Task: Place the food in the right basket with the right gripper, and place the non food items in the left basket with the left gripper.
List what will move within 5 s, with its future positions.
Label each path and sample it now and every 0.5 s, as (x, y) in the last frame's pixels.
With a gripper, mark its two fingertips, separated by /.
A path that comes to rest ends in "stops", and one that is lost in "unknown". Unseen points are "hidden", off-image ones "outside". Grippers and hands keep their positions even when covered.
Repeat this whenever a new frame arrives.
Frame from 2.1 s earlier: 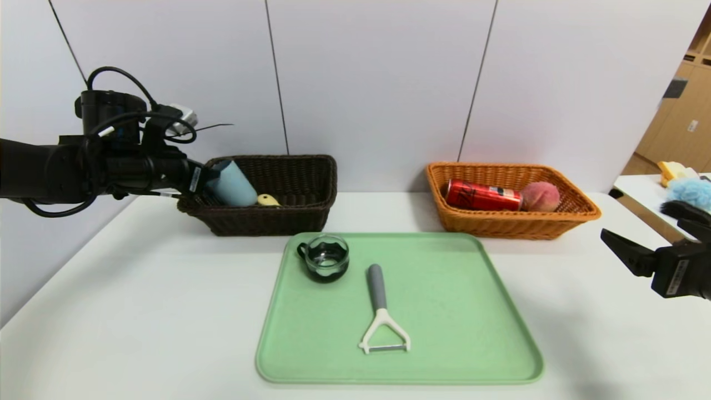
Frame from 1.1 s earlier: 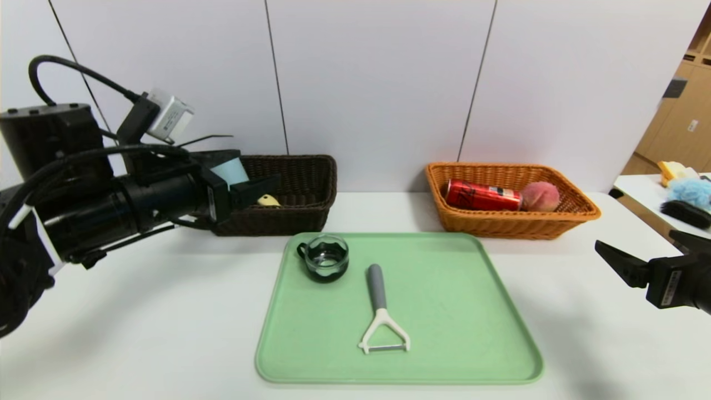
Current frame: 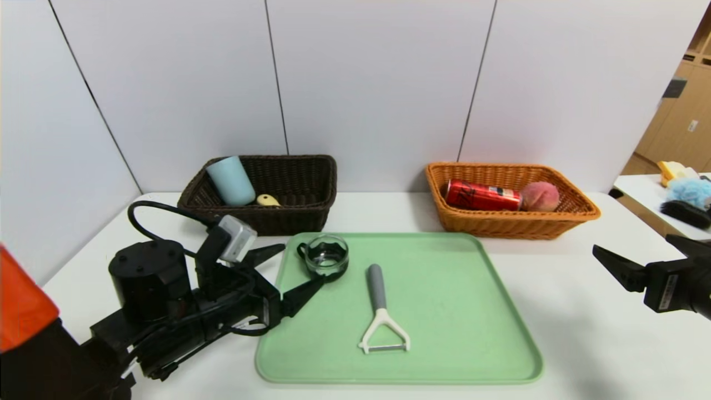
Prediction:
small glass mug: (324, 259) (324, 259) (324, 259) (324, 259) (324, 259) (324, 259) (324, 259) (324, 259) (321, 251) (318, 239) (314, 228)
robot's left gripper: (283, 252)/(320, 280) (294, 270)/(331, 298) (295, 267)/(333, 292) (298, 260)/(336, 284) (301, 259)/(339, 282) (306, 255)/(343, 278) (309, 254)/(346, 276) (311, 252)/(348, 274) (315, 255)/(342, 270) (316, 255)/(342, 273) (305, 224)/(335, 247)

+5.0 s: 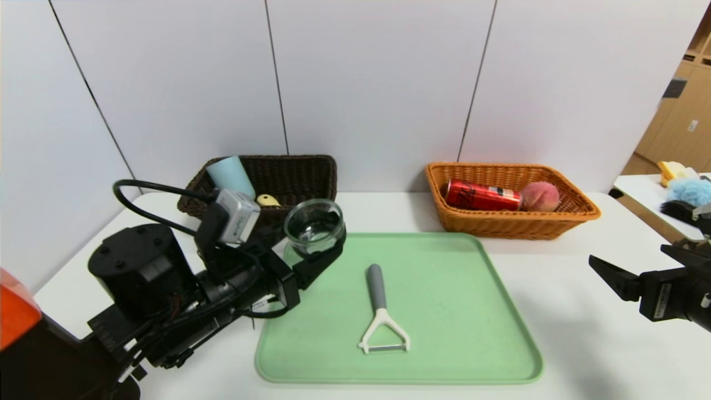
small glass mug: (314, 228) (277, 145) (254, 134) (256, 167) (266, 179) (275, 189) (280, 190) (285, 191) stops
robot's left gripper: (305, 224)/(335, 247) (266, 138)/(298, 149) (239, 132)/(269, 143) (244, 165)/(269, 176) (260, 176)/(282, 189) (261, 182)/(285, 195) (258, 171)/(288, 187) (248, 169)/(283, 185) (263, 195)/(308, 210) (300, 237)/(348, 263) (329, 250)/(376, 281)
robot's right gripper: (597, 262)/(664, 253) (598, 262)/(665, 252) (599, 266)/(666, 256) (600, 268)/(667, 259) (600, 269)/(667, 259) (599, 269)/(666, 259) (599, 270)/(666, 260) (599, 268)/(666, 258) (603, 241)/(671, 234) (608, 235)/(676, 227) (608, 234)/(676, 226)

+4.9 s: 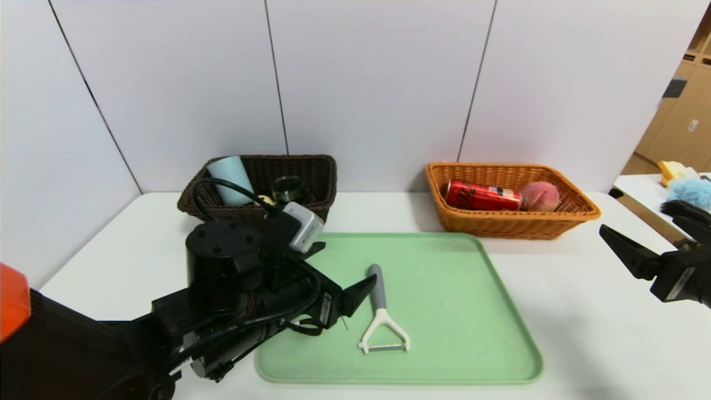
grey and white peeler: (381, 311) (381, 311) (381, 311) (381, 311) (381, 311) (381, 311) (381, 311) (381, 311) (378, 310) (365, 307) (360, 299)
robot's left gripper: (324, 250)/(372, 280) (354, 271)/(401, 307) (355, 250)/(407, 281) (351, 267)/(415, 277) (357, 287)/(418, 291) (351, 285)/(407, 287) (349, 289)/(404, 293) (342, 290)/(396, 299) (347, 291)/(382, 298) (359, 296)/(368, 297) (359, 282)/(368, 284)
robot's right gripper: (608, 233)/(677, 225) (606, 244)/(674, 236) (606, 250)/(674, 242) (607, 259)/(674, 251) (608, 259)/(675, 250) (609, 264)/(676, 256) stops

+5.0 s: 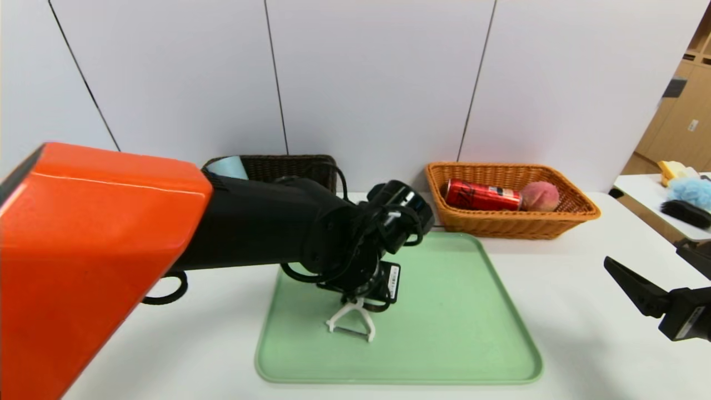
grey and white peeler: (360, 299) (338, 194) (270, 152) (260, 162) (259, 179) (260, 193) stops
robot's left gripper: (359, 282)/(368, 284) (352, 173)/(360, 175) (274, 112)/(282, 114) (262, 137)/(269, 139) (260, 156)/(266, 158) (250, 152)/(275, 157) (229, 124)/(269, 130) (116, 136)/(182, 140) outside/(60, 235) outside/(36, 299) outside/(18, 356)
robot's right gripper: (613, 265)/(681, 256) (612, 267)/(679, 258) (610, 268)/(676, 258) (608, 268)/(674, 259) (607, 267)/(674, 257) (606, 266)/(672, 256) (608, 252)/(675, 242) (633, 244)/(703, 232) (684, 291)/outside outside outside

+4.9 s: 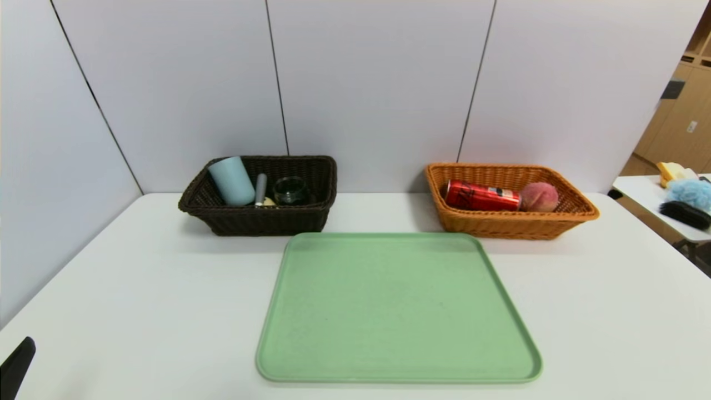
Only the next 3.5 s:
robot's left gripper: outside/(24, 346) outside/(26, 373) outside outside outside outside stops

